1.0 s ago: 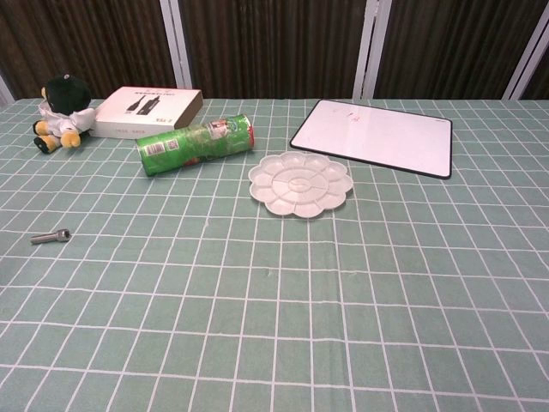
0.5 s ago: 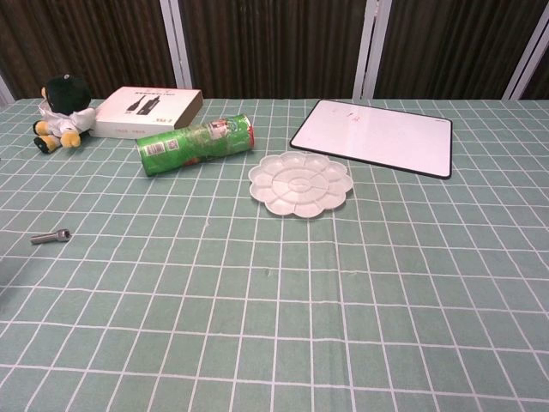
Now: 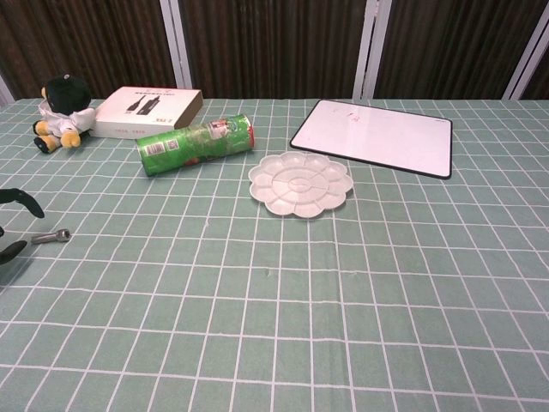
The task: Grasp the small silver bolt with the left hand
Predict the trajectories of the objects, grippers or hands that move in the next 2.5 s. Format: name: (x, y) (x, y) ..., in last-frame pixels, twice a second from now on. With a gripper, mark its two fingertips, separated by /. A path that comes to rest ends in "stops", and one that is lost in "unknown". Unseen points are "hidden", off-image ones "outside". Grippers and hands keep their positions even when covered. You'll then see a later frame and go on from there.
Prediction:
black robot gripper: (43, 216)/(27, 242) (51, 227)/(40, 243) (48, 235)/(45, 246) (46, 233)/(45, 244) (50, 223)/(46, 232) (52, 226)/(48, 235)

